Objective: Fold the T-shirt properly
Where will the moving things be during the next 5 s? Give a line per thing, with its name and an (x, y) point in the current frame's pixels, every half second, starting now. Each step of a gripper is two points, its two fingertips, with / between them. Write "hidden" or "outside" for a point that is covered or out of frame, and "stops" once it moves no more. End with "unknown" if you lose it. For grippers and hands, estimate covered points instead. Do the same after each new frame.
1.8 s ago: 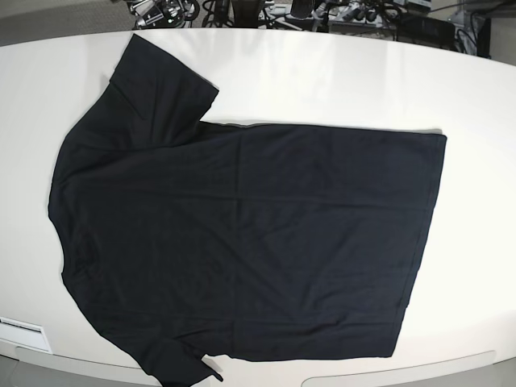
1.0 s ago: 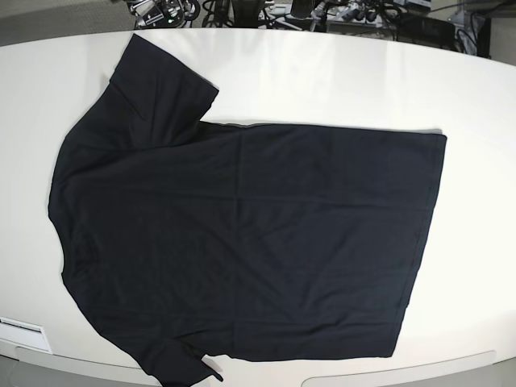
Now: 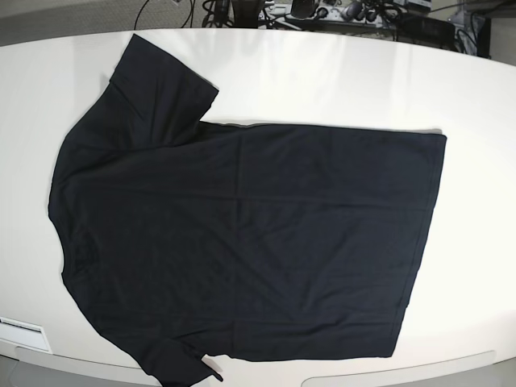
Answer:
black T-shirt: (234, 230) (234, 230) (234, 230) (234, 230) (234, 230) (234, 230) (234, 230) (234, 230) (234, 230) (234, 233) (226, 221)
robot's left gripper: outside outside outside (396, 37)/(396, 36) (421, 106)/(421, 105) (432, 122)/(432, 98) (414, 138)/(416, 116) (412, 138)/(412, 136) (412, 138)/(412, 137) (412, 138)/(412, 137) (411, 132)/(412, 131)
robot's right gripper: outside outside outside outside (114, 78)/(113, 79) (124, 83)/(123, 84) (124, 83)/(123, 84) (151, 66)/(138, 79) (170, 54)/(150, 75) (156, 80)/(142, 93) (101, 105)/(98, 107)

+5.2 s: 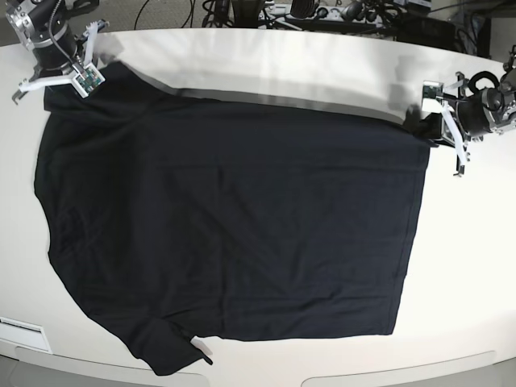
black T-shirt: (220, 212) (206, 173) (208, 179) (214, 204) (212, 206) (210, 209) (210, 209) (210, 209) (213, 205) (214, 185) (216, 153)
robot's left gripper: (412, 127)/(412, 126) (399, 77)/(399, 75) (401, 111)/(402, 110) (409, 134)/(409, 133) (401, 162)/(401, 161) (413, 211)/(402, 191) (410, 213)/(409, 213) (379, 184)/(379, 183) (375, 146)/(375, 145) (372, 107)/(372, 107) (385, 77)/(385, 76)
robot's right gripper: (83, 91)/(80, 93) (74, 31)/(72, 34) (61, 77)/(58, 80) (84, 142)/(82, 145) (82, 163)/(79, 165) (81, 176)/(54, 195) (66, 184)/(65, 185) (91, 139)/(90, 139) (89, 130)/(88, 130) (90, 115)/(89, 115) (81, 69)/(80, 69)

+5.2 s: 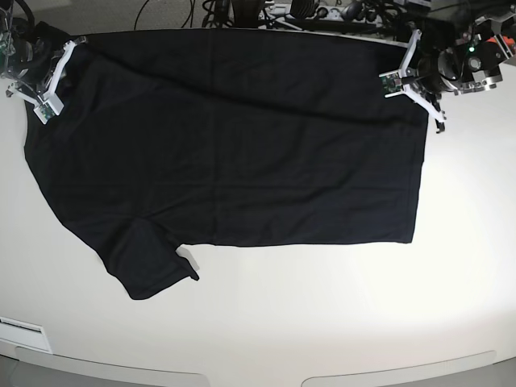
black T-shirt: (216, 140) (218, 136) (218, 135) (218, 135) (218, 135) (218, 135) (218, 135) (218, 135) (217, 135) (217, 134) (216, 130)
robot's left gripper: (384, 65)/(384, 65) (385, 68)/(384, 68) (401, 143)/(401, 142) (496, 262)/(496, 262) (444, 230)/(433, 235) (382, 228)/(372, 230) (378, 226)/(377, 226) (378, 225)/(377, 225) (378, 225)/(377, 225) (381, 235)/(380, 235) (373, 238)/(373, 238)
robot's right gripper: (80, 66)/(79, 67) (74, 70)/(73, 71) (64, 108)/(63, 109) (65, 115)/(64, 116) (66, 115)/(64, 116) (66, 117)/(65, 117) (63, 225)/(39, 234) (62, 244)/(52, 235) (98, 230)/(95, 228) (85, 253)/(84, 253) (67, 220)/(66, 220)

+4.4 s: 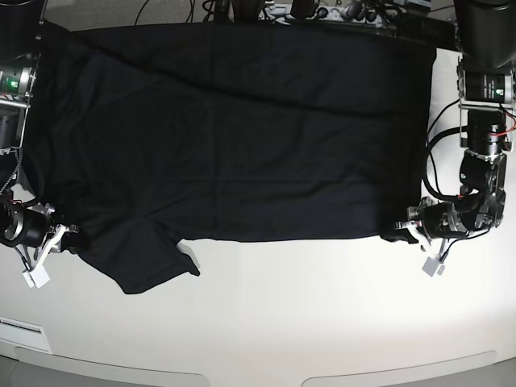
black T-shirt: (217, 135) (216, 131) (217, 124) (219, 104) (219, 93) (215, 87) (215, 86) (216, 86) (216, 86) (218, 83) (220, 82)
robot's left gripper: (380, 236)/(379, 236) (376, 235)/(375, 234) (382, 214)/(381, 214) (404, 181)/(403, 180) (404, 160)/(404, 159) (397, 117)/(393, 106) (398, 121)/(390, 101) (398, 123)/(390, 104) (396, 128)/(388, 109) stops
robot's right gripper: (90, 253)/(89, 253) (75, 225)/(74, 226) (60, 209)/(59, 210) (66, 170)/(64, 171) (71, 157)/(69, 158) (71, 141)/(55, 156) (107, 187)/(87, 198) (117, 191)/(96, 197) (127, 210)/(126, 210) (143, 131)/(141, 133) (136, 63)/(135, 66)

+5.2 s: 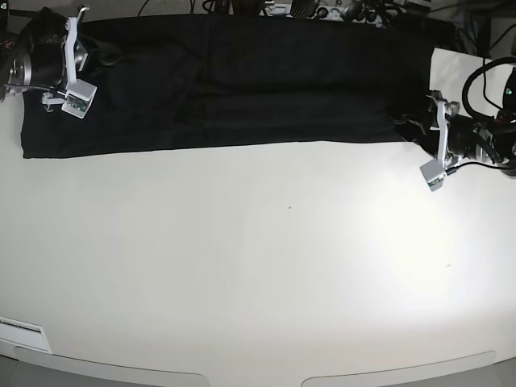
black T-shirt: (220, 81) (217, 81) (214, 80) (210, 79) (206, 96) (201, 113) (162, 125) stops
robot's left gripper: (394, 131)/(385, 112) (394, 131)/(385, 112) (410, 141)/(401, 122) (482, 227)/(466, 211) (462, 209)/(447, 195) (464, 208)/(448, 194) (436, 178)/(421, 166) (398, 118)/(386, 111) (374, 98)/(354, 99) (345, 110)/(326, 116) (306, 113)/(303, 114)
robot's right gripper: (125, 53)/(124, 55) (86, 52)/(85, 54) (84, 46)/(69, 68) (92, 101)/(91, 102) (115, 108)/(115, 109) (80, 148)/(79, 148) (44, 186)/(43, 185) outside outside outside outside

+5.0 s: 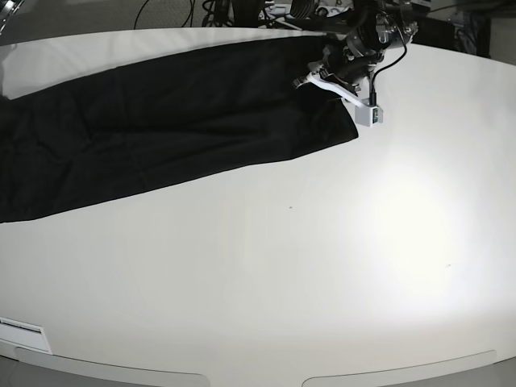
black T-shirt: (161, 124) (183, 137) (195, 148) (164, 151) (138, 154) (136, 153) (137, 153) (138, 152) stops
robot's left gripper: (306, 113)/(303, 114) (357, 153)/(355, 153) (354, 155)/(351, 155) (279, 156)/(278, 154) (207, 181)/(205, 179) (175, 175)/(162, 161) (197, 191)/(175, 181) (177, 181)/(155, 166) (162, 176)/(142, 156) (145, 157)/(129, 135) (118, 109)/(118, 87)
robot's right gripper: outside (57, 197)/(57, 197) (100, 168)/(99, 168) (115, 162)/(114, 163) (117, 158)/(116, 158) (120, 158)/(119, 158) (120, 156)/(120, 156) (120, 153)/(119, 154) stops

